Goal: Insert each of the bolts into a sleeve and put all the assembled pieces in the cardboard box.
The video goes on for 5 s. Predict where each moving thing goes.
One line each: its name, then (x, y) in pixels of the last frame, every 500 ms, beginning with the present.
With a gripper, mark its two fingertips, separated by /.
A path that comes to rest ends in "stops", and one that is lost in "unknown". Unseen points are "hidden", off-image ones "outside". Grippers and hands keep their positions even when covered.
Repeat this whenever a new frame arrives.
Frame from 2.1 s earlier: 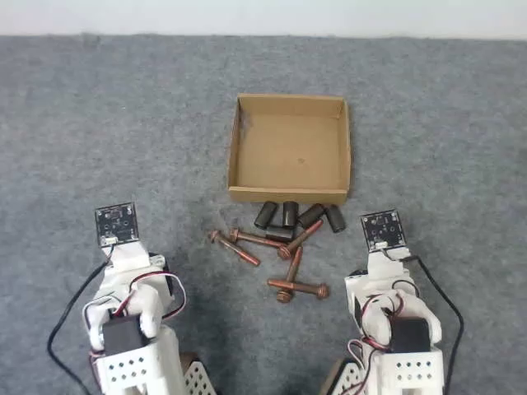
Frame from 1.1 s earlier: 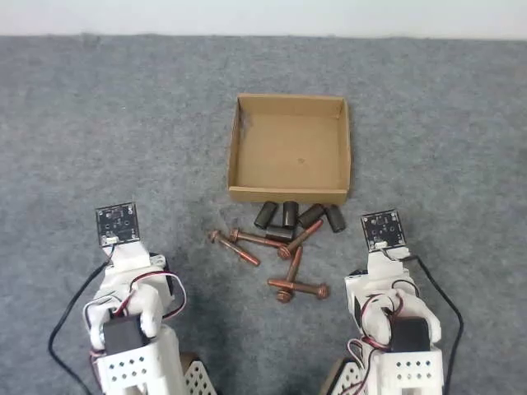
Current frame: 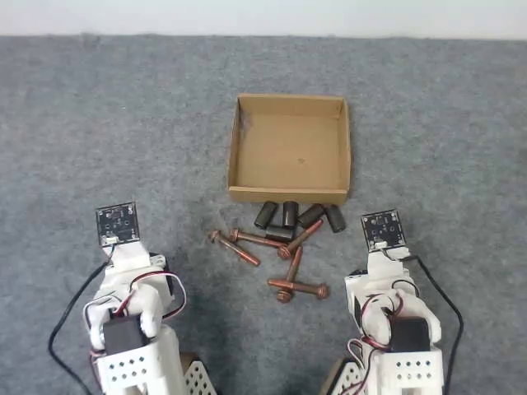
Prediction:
left gripper: (138, 272)/(145, 271) (138, 272)/(145, 271) (138, 272)/(145, 271) (138, 272)/(145, 271) (138, 272)/(145, 271) (138, 272)/(145, 271) (138, 272)/(145, 271) (138, 272)/(145, 271) (138, 272)/(144, 271) (137, 258)/(144, 257) (137, 240)/(143, 239)
right gripper: (365, 274)/(371, 273) (351, 273)/(357, 272) (355, 211)/(360, 211) (349, 218)/(356, 216) (332, 220)/(348, 215) (329, 226)/(352, 219) (326, 223)/(348, 213) stops

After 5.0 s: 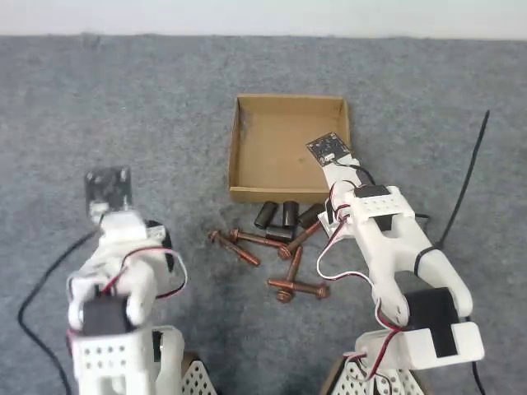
copper bolt: (235, 248) (235, 248) (233, 246) (232, 245) (232, 245) (232, 245) (232, 245) (233, 244) (226, 245) (209, 236) (196, 220)
left gripper: (137, 240)/(143, 239) (194, 240)/(205, 238) (209, 243)/(226, 236) (210, 247)/(232, 237) (206, 249)/(228, 240) (205, 250)/(227, 239) (209, 249)/(231, 238) (213, 245)/(235, 234) (214, 240)/(228, 233) (200, 228)/(210, 224) (187, 211)/(196, 207)

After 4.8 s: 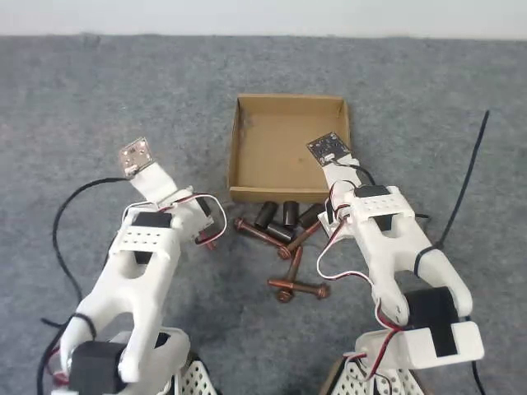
copper bolt: (198, 225) (194, 211) (192, 207) (192, 207) (192, 207) (192, 207) (192, 207) (192, 207) (192, 207) (214, 174) (243, 146)
black cylindrical sleeve: hidden hidden hidden hidden hidden (321, 114) (321, 125) (308, 173) (297, 188) (288, 192) (283, 194)
left gripper: (187, 218)/(196, 213) (186, 202)/(195, 199) (186, 196)/(195, 195) (186, 197)/(195, 196) (186, 197)/(195, 196) (186, 197)/(195, 196) (186, 197)/(195, 196) (186, 197)/(195, 196) (186, 197)/(195, 196) (209, 160)/(219, 160) (237, 130)/(249, 131)
right gripper: (329, 222)/(345, 215) (329, 222)/(345, 215) (336, 220)/(352, 214) (348, 201)/(364, 197) (346, 162)/(363, 159) (322, 130)/(339, 128) (313, 128)/(330, 126) (300, 176)/(318, 172) (289, 192)/(306, 187) (280, 196)/(298, 190) (275, 198)/(293, 193)

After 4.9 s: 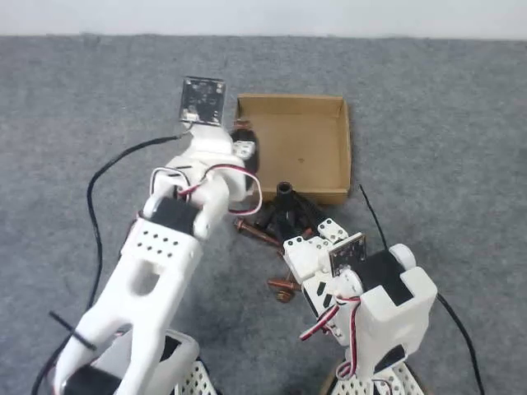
copper bolt: (241, 146) (248, 143) (272, 162) (272, 159) (274, 161) (277, 160) (272, 161) (274, 171) (277, 181) (280, 188) (285, 195)
left gripper: (236, 130)/(247, 131) (242, 129)/(254, 130) (266, 151)/(279, 153) (267, 149)/(280, 150) (268, 151)/(282, 152) (271, 148)/(284, 151) (265, 151)/(278, 153) (268, 160)/(280, 162) (270, 169)/(282, 172) (271, 174)/(287, 179) (271, 177)/(293, 185)

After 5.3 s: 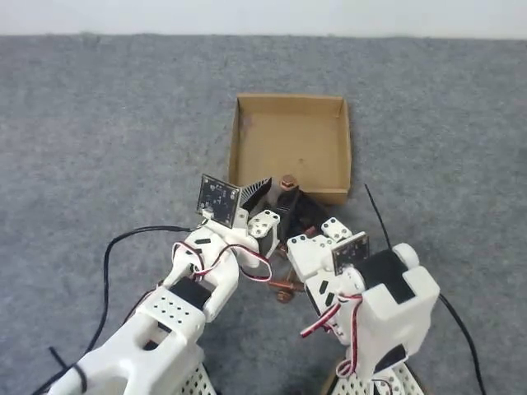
copper bolt: (287, 198) (287, 198) (287, 200) (297, 195) (315, 176) (346, 136) (352, 123) (346, 125) (333, 133) (329, 142) (329, 155)
black cylindrical sleeve: (287, 193) (287, 193) (287, 195) (297, 190) (315, 171) (346, 129) (353, 114) (346, 114) hidden hidden hidden
left gripper: (271, 179)/(297, 189) (271, 179)/(297, 189) (247, 170)/(278, 176) (202, 188)/(231, 187) (175, 200)/(196, 197) (173, 203)/(180, 203) stops
right gripper: (279, 197)/(297, 191) (279, 197)/(297, 191) (278, 197)/(296, 192) (289, 193)/(307, 188) (307, 173)/(325, 169) (337, 130)/(355, 128) (343, 116)/(362, 115) (338, 118)/(356, 115) (325, 128)/(342, 125) (321, 136)/(339, 133) (320, 142)/(344, 139)

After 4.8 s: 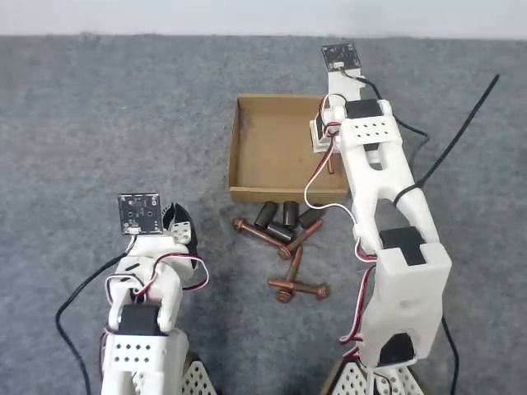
copper bolt: (329, 146) (328, 167) (325, 172) (324, 172) (324, 172) (324, 172) (324, 172) (324, 170) stops
right gripper: (320, 141)/(342, 137) (320, 145)/(348, 141) (340, 144)/(369, 140) (352, 172)/(381, 168) (329, 220)/(357, 215) (321, 215)/(347, 216) (314, 211)/(337, 218) (308, 208)/(329, 218) (304, 211)/(324, 221) (301, 216)/(320, 224) (301, 226)/(320, 230)

